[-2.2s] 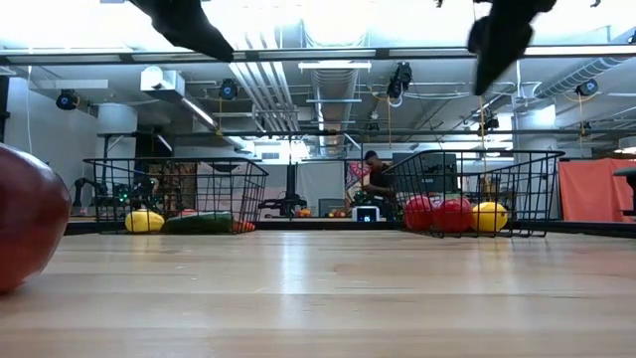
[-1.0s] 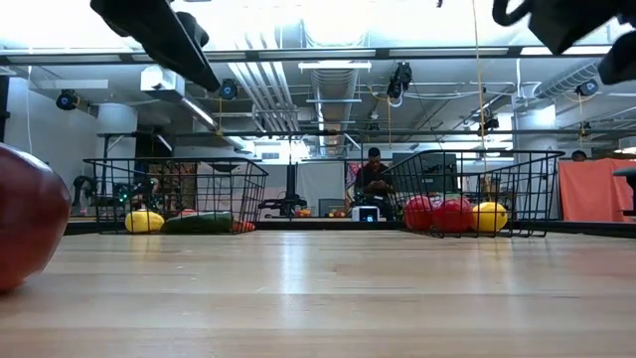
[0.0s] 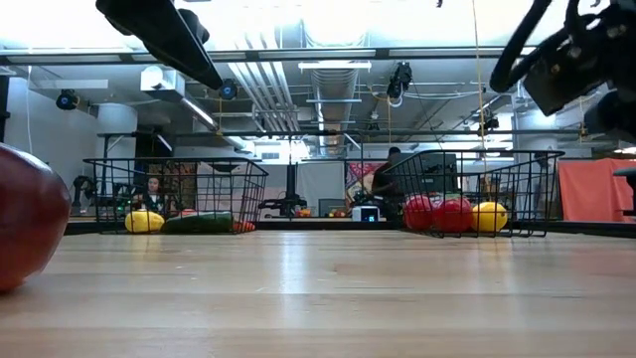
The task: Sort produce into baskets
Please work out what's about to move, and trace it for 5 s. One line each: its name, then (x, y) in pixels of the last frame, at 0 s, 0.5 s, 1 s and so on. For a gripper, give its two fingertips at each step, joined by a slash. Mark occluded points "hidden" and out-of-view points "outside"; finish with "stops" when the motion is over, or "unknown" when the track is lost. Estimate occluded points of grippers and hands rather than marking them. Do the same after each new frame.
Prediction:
light green cucumber: hidden hidden hidden hidden hidden hidden hidden (424, 66) (336, 6) (328, 6) (320, 6)
robot's left gripper: (217, 85)/(204, 71) (217, 85)/(204, 72) (219, 85)/(207, 72) (221, 85)/(210, 73) (221, 85)/(210, 74) (221, 85)/(210, 73) (250, 47)/(241, 31) (281, 2)/outside (303, 8)/outside outside outside
robot's right gripper: outside outside outside outside outside outside (618, 190)/(601, 188) outside/(374, 17) outside outside outside

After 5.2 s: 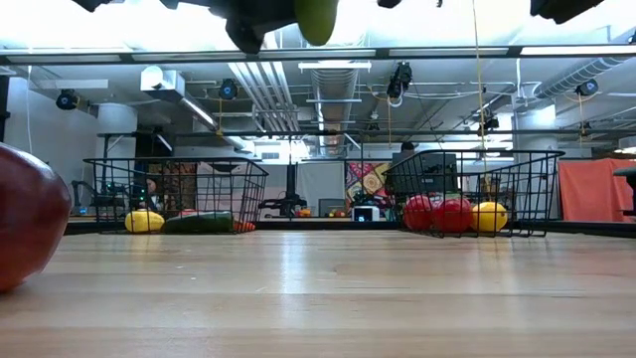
light green cucumber: (317, 6) (254, 46) (205, 93) (191, 140) (188, 171) (190, 176) (189, 210) (189, 220) stops
robot's left gripper: outside (238, 56)/(242, 53) (191, 106)/(188, 109) (173, 147)/(165, 150) (172, 171)/(164, 173) (175, 174)/(167, 177) (182, 172)/(174, 177) (199, 141)/(198, 138) (174, 89)/(162, 80) (134, 75)/(107, 64) (46, 80)/outside
robot's right gripper: outside outside outside outside outside outside outside outside/(345, 12) outside/(347, 20) outside/(301, 2) (243, 10)/(263, 60)

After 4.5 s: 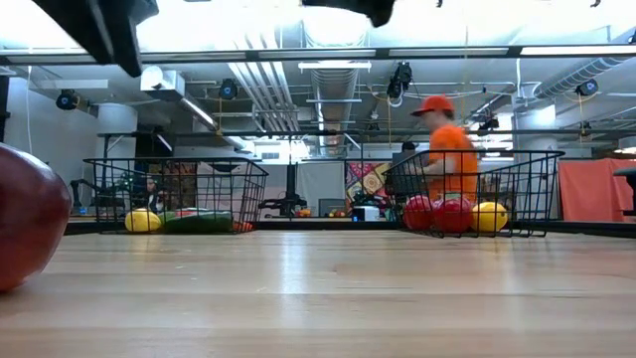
large dark red apple: (0, 218) (0, 218) (0, 218) (0, 218) (0, 218) (0, 218) (7, 218) (39, 216) (68, 215) (92, 214) (90, 214)
robot's left gripper: (134, 75)/(107, 64) (46, 80)/outside outside outside outside (2, 92)/outside (20, 96)/outside (56, 135)/outside (87, 147)/(17, 167) (92, 135)/(33, 154) (99, 142)/(44, 162)
robot's right gripper: outside/(301, 2) (243, 10)/(263, 60) (109, 46)/(178, 115) (58, 75)/(157, 150) (50, 45)/(152, 117) (17, 96)/(135, 151) (27, 87)/(139, 138) (27, 88)/(138, 138) (54, 119)/(151, 150) (67, 112)/(155, 136) (58, 128)/(144, 152)

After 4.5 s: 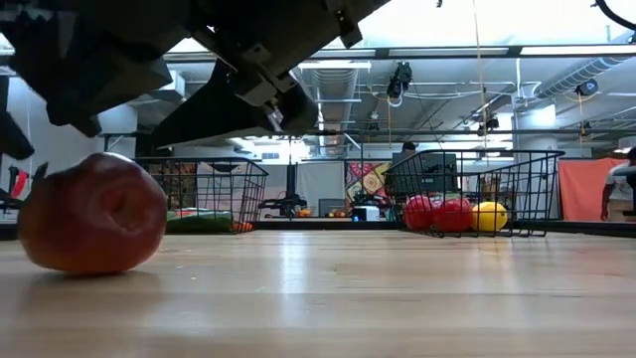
large dark red apple: (92, 214) (90, 214) (87, 215) (84, 216) (90, 215) (95, 215) (284, 112) (420, 95) (428, 122) (435, 149) (441, 173)
robot's left gripper: (92, 135)/(33, 154) (99, 142)/(44, 162) (102, 145)/(48, 166) (106, 143)/(53, 163) (112, 146)/(63, 167) (114, 145)/(65, 166) (151, 40)/(130, 48) (162, 9)/(150, 14) (161, 11)/(150, 13) stops
robot's right gripper: (67, 112)/(155, 136) (58, 128)/(144, 152) (51, 126)/(140, 159) (51, 148)/(150, 178) (57, 209)/(154, 219) (76, 223)/(149, 227) (278, 97)/(306, 129) (409, 84)/(434, 94) (444, 118)/(468, 126) (440, 149)/(462, 157) (437, 155)/(459, 163)

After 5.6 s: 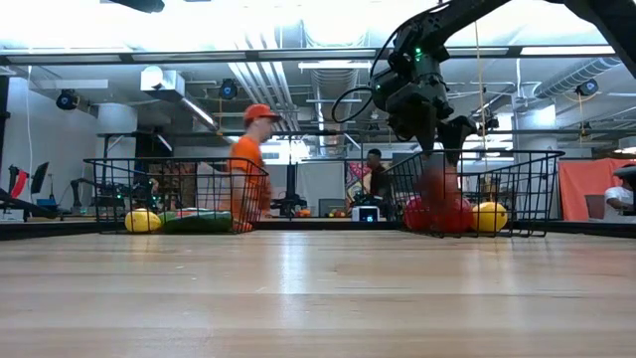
large dark red apple: (439, 190) (452, 210) stops
robot's left gripper: (162, 10)/(154, 10) (158, 16)/(149, 15) (105, 41)/(70, 25) outside outside outside outside outside outside outside (95, 33)/outside
robot's right gripper: (432, 154)/(454, 164) (428, 147)/(451, 157) (403, 93)/(421, 106) (356, 9)/(370, 32) outside/(355, 18) outside/(351, 30) (335, 6)/(353, 39) (335, 7)/(353, 40) (335, 7)/(353, 40) (336, 8)/(353, 39) (351, 27)/(364, 54)

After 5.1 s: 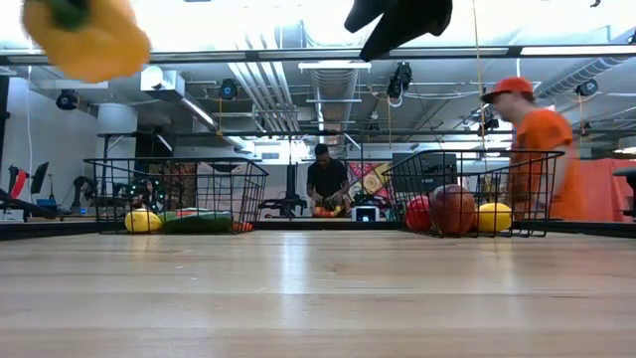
yellow bell pepper: (85, 28) (177, 54) (206, 94) (212, 143) (218, 178) (221, 187) (222, 189) (225, 194) (227, 199) (231, 202) (235, 203)
robot's left gripper: (121, 27)/(85, 6) (188, 43)/(183, 48) (211, 86)/(211, 88) (219, 140)/(220, 143) (226, 171)/(225, 176) (229, 179)/(225, 184) (236, 177)/(228, 183) (240, 184)/(232, 191) (242, 191)/(233, 199) (238, 185)/(230, 194) (238, 177)/(232, 185)

